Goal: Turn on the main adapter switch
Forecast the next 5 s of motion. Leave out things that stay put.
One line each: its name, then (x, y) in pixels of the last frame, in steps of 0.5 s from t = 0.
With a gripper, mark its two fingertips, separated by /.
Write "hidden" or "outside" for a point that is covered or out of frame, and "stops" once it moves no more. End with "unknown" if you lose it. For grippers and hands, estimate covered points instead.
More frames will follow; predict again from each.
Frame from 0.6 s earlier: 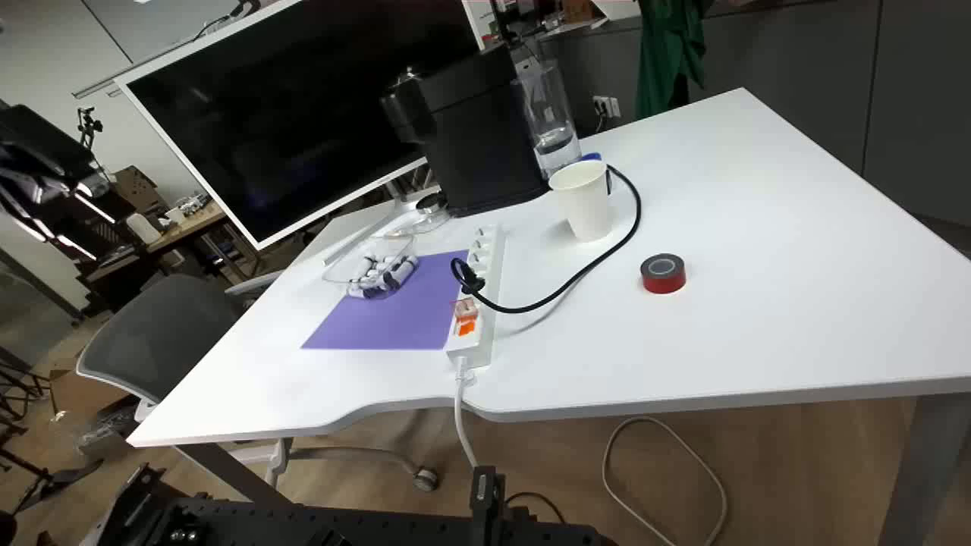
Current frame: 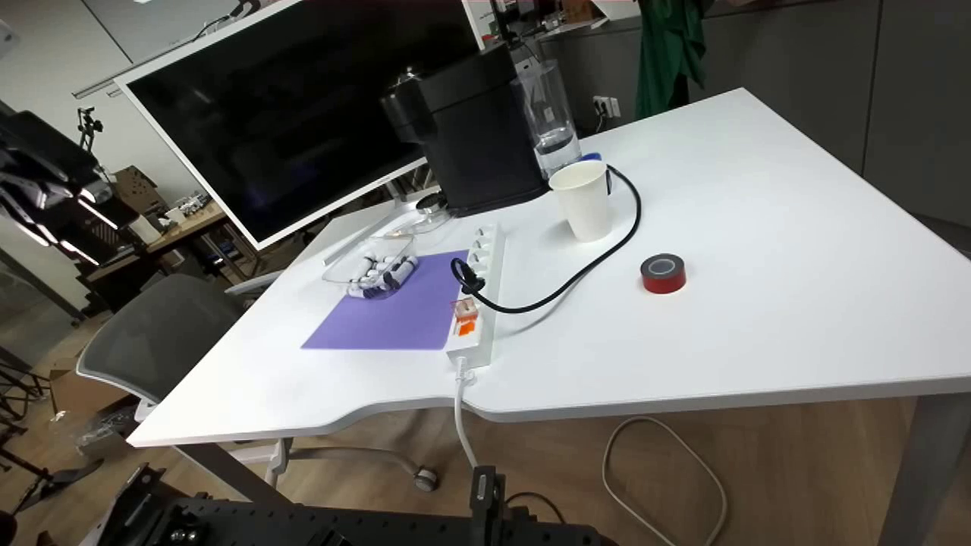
black two-finger gripper: (141, 244)/(99, 264) (211, 177)/(161, 217) (280, 109)/(224, 170) (355, 165)/(320, 194) (397, 210)/(377, 220) (411, 229)/(397, 236) (425, 248)/(416, 253) (441, 266)/(434, 270) (458, 284)/(451, 287) (455, 296)/(447, 300) (456, 312)/(449, 315)

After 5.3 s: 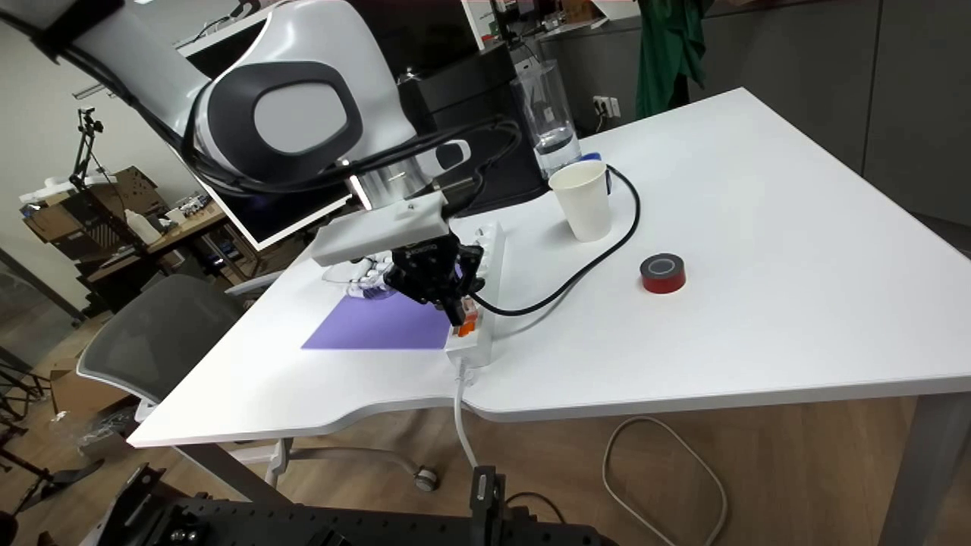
black two-finger gripper: (463, 322)/(455, 325) (470, 314)/(463, 317) (471, 314)/(464, 317) (469, 316)/(461, 319) (468, 320)/(460, 323) (467, 325)/(460, 328) (472, 326)/(465, 329) (475, 326)/(467, 329) (469, 319)/(458, 323) (461, 310)/(446, 316) (454, 302)/(435, 309)

